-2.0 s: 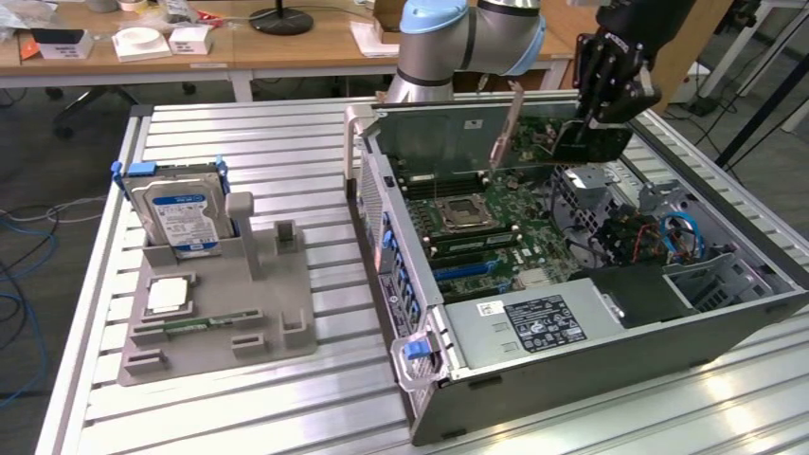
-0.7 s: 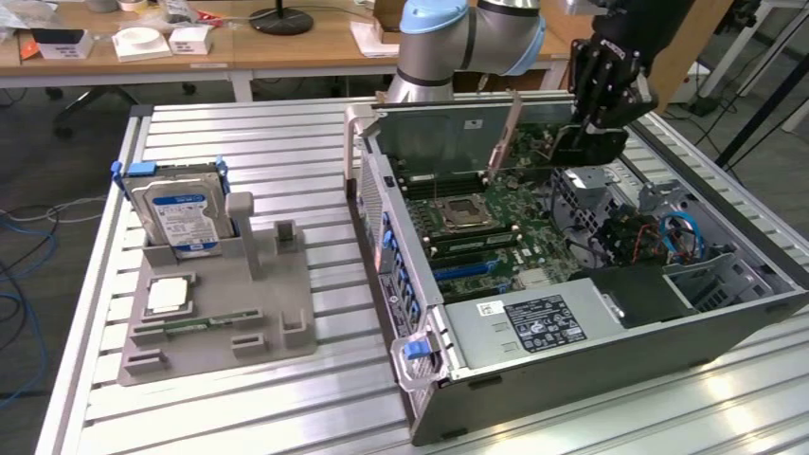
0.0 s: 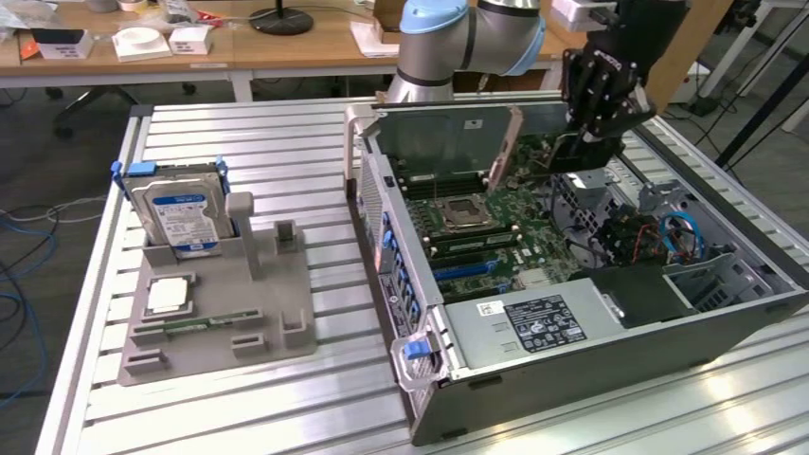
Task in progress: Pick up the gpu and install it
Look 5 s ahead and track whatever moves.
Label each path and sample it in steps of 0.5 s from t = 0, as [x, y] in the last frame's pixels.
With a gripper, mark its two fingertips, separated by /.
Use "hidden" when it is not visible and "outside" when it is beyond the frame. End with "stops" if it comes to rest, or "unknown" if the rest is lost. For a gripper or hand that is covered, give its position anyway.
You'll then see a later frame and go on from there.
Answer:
green graphics card with black heatsink: [554, 153] [545, 159] [539, 164] [537, 165] [534, 166] [532, 167] [529, 167] [527, 168] stops
gripper: [568, 147]/[575, 155] [561, 152]/[567, 160] [548, 158]/[555, 167] [548, 159]/[554, 167] [547, 159]/[554, 168] [546, 159]/[553, 168] [543, 159]/[550, 168] [541, 160]/[548, 168] stops

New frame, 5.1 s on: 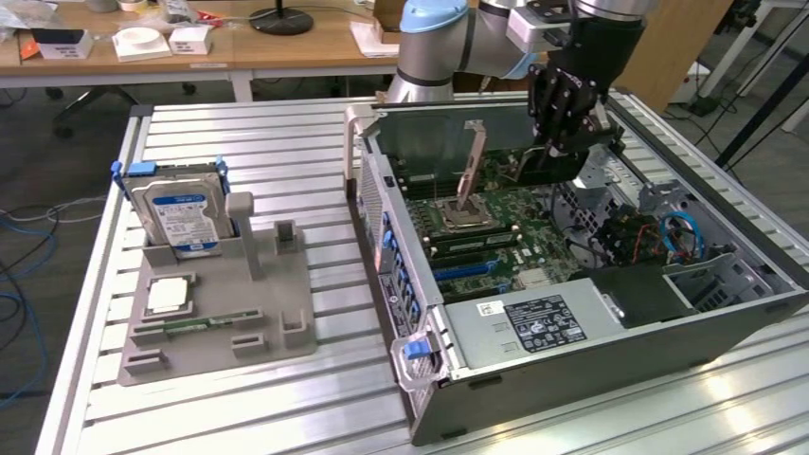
green graphics card with black heatsink: [521, 167] [519, 167] [518, 167] [517, 167] [514, 167] [513, 168] [512, 171] [508, 176] [502, 182] [497, 187] [494, 193]
gripper: [536, 160]/[543, 169] [535, 160]/[542, 169] [534, 161]/[540, 169] [531, 161]/[538, 169] [530, 161]/[536, 170] [529, 162]/[535, 171] [529, 164]/[535, 173] [525, 169]/[530, 178] [512, 176]/[517, 185] [509, 181]/[514, 190] [507, 187]/[512, 196]

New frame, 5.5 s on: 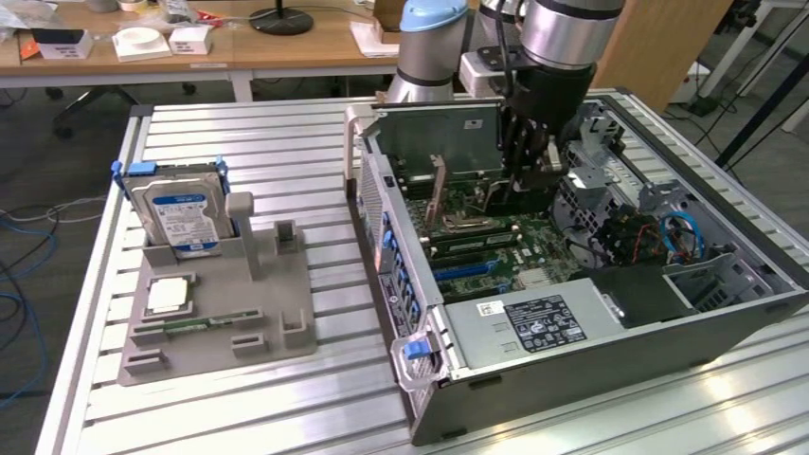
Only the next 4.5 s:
green graphics card with black heatsink: [492, 200] [491, 207] [489, 214] [487, 220] [485, 226] [481, 232] [478, 238] [475, 241] [472, 244] [470, 246]
gripper: [505, 192]/[510, 201] [506, 199]/[511, 208] [506, 207]/[511, 217] [503, 215]/[508, 225] [495, 221]/[500, 231] [492, 226]/[497, 236] [491, 231]/[495, 241] [488, 236]/[492, 246] [483, 241]/[487, 250] [481, 242]/[485, 252]

